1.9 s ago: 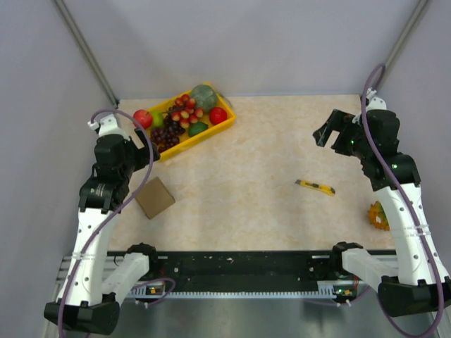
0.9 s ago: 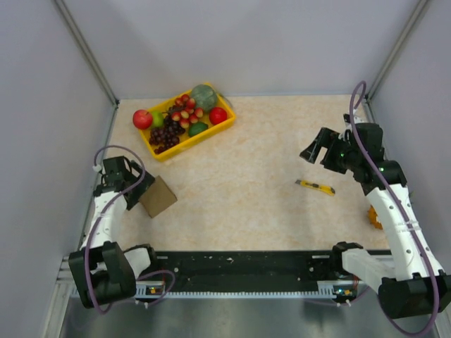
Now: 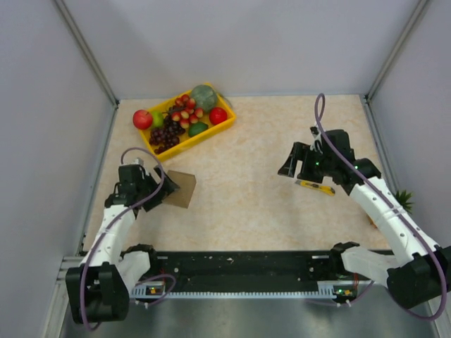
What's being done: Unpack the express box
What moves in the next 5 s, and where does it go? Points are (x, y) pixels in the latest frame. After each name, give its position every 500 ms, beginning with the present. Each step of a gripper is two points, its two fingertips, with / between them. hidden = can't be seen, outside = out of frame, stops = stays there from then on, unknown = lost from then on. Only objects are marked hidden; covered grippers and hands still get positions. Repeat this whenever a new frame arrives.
brown cardboard box: (178, 189) (178, 189) (195, 183) (205, 180) (205, 180) (206, 180) (220, 186) (221, 187) (222, 187) (224, 187) (227, 185)
robot's left gripper: (161, 200)/(178, 187) (161, 191)/(177, 180) (197, 192)/(210, 185) (182, 188)/(200, 179) (164, 185)/(174, 177) (187, 190)/(192, 185) (198, 190)/(203, 186) (186, 190)/(193, 185) (161, 195)/(172, 182) (167, 199)/(178, 186) (179, 195)/(188, 184)
robot's right gripper: (280, 171)/(297, 175) (278, 173)/(296, 176) (278, 179)/(296, 183) (250, 174)/(267, 173) (224, 160)/(228, 160) (218, 173)/(222, 172) (240, 184)/(249, 184) (217, 171)/(239, 168) (206, 190)/(228, 181) (209, 190)/(231, 181) (219, 186)/(239, 181)

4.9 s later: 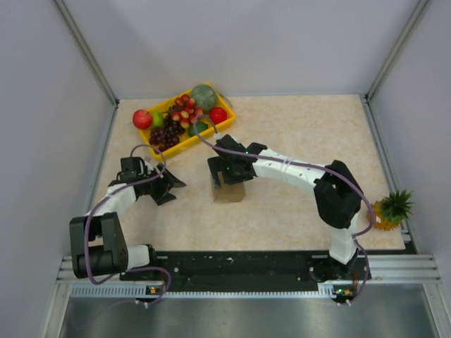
brown cardboard box: (228, 185) (226, 184) (227, 187) (230, 187) (234, 188) (232, 189) (220, 192) (211, 195) (218, 194) stops
robot's left gripper: (176, 196)/(185, 185) (196, 191)/(204, 182) (209, 186)/(216, 178) (197, 175)/(208, 167) (178, 178)/(191, 170) (176, 184)/(189, 176) (176, 186)/(189, 178) (175, 189)/(188, 181) (168, 189)/(188, 179) (158, 183)/(177, 173) (137, 164)/(159, 152)
robot's right gripper: (217, 187)/(238, 181) (222, 184)/(238, 183) (228, 186)/(240, 189) (227, 165)/(248, 163) (224, 181)/(246, 175) (225, 183)/(239, 180) (204, 184)/(214, 185) (208, 189)/(224, 190) (224, 179)/(246, 176) (242, 169)/(265, 170) (286, 166)/(307, 180)

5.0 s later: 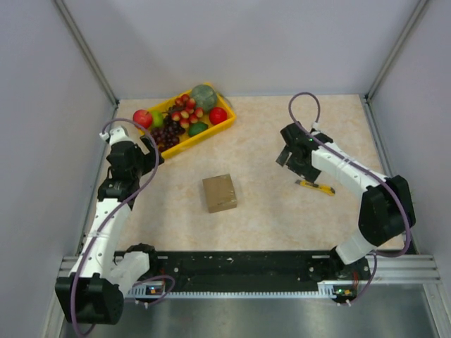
yellow utility knife: (315, 187) (315, 187) (315, 187) (315, 187) (315, 186) (300, 186) (270, 182) (254, 169) (241, 159) stops
robot's left gripper: (137, 164)/(158, 152) (158, 164)/(177, 157) (169, 168)/(187, 162) (171, 172)/(188, 165) (174, 170)/(190, 164) (193, 177)/(207, 174) (209, 173)/(222, 171) (222, 175)/(233, 173) (231, 176)/(237, 175) (234, 175)/(234, 175) (231, 173)/(231, 173)
robot's right gripper: (284, 166)/(306, 179) (305, 179)/(318, 197) (314, 181)/(321, 198) (313, 179)/(319, 192) (315, 184)/(317, 189) (306, 184)/(307, 185) (258, 178)/(260, 179) (241, 162)/(243, 163) (239, 162)/(240, 163) (227, 157)/(246, 164) (225, 154)/(243, 154)

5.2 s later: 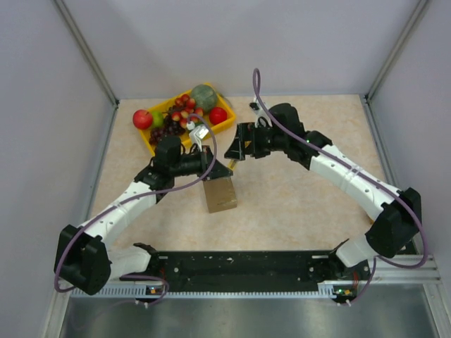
yellow utility knife: (237, 156) (237, 155) (238, 156) (239, 158) (240, 162) (241, 164) (241, 165) (241, 163) (240, 158) (249, 149) (250, 169)
robot's left gripper: (232, 173)/(232, 173) (230, 174)/(230, 174) (230, 177)/(230, 177) (230, 180)/(230, 180) (230, 183)/(230, 183) (231, 184)/(231, 184) (231, 185)/(231, 185) (229, 180)/(231, 184) (229, 188)/(229, 188) (211, 179)/(224, 181) (199, 199)/(216, 192)
robot's right gripper: (225, 155)/(243, 152) (230, 160)/(238, 152) (233, 162)/(235, 155) (233, 168)/(235, 164) (232, 167)/(233, 164) (232, 169)/(233, 166) (235, 172)/(235, 171) (234, 168)/(234, 167) (235, 157)/(236, 157) (245, 149)/(246, 148) (245, 169)/(246, 169)

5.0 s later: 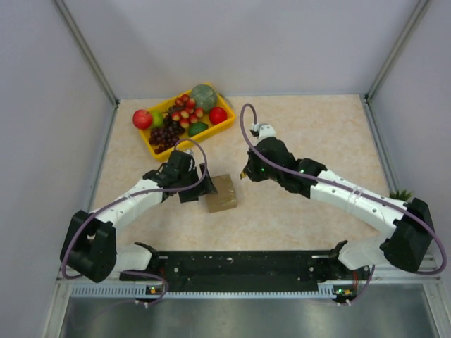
robot's left gripper: (199, 198)/(216, 192) (202, 196)/(220, 189) (207, 195)/(218, 189) stops
robot's right gripper: (246, 169)/(247, 169) (239, 169)/(240, 169) (237, 169)/(239, 169) stops

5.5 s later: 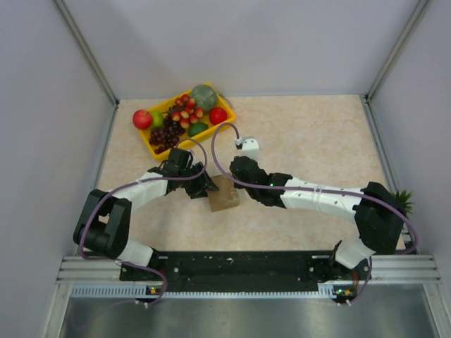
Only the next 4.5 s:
robot's left gripper: (209, 195)/(217, 190) (209, 195)/(217, 190) (209, 195)/(217, 190) (209, 195)/(217, 190) (211, 196)/(218, 190) (213, 197)/(220, 191) (213, 197)/(219, 190) (213, 197)/(219, 190) (210, 198)/(220, 190) (208, 206)/(221, 195)
robot's right gripper: (236, 173)/(237, 173) (236, 173)/(237, 172) (236, 173)/(238, 173) (236, 173)/(237, 173) (237, 176)/(238, 176) (239, 180)/(240, 180) (242, 187)/(244, 186) (244, 191)/(245, 191) stops

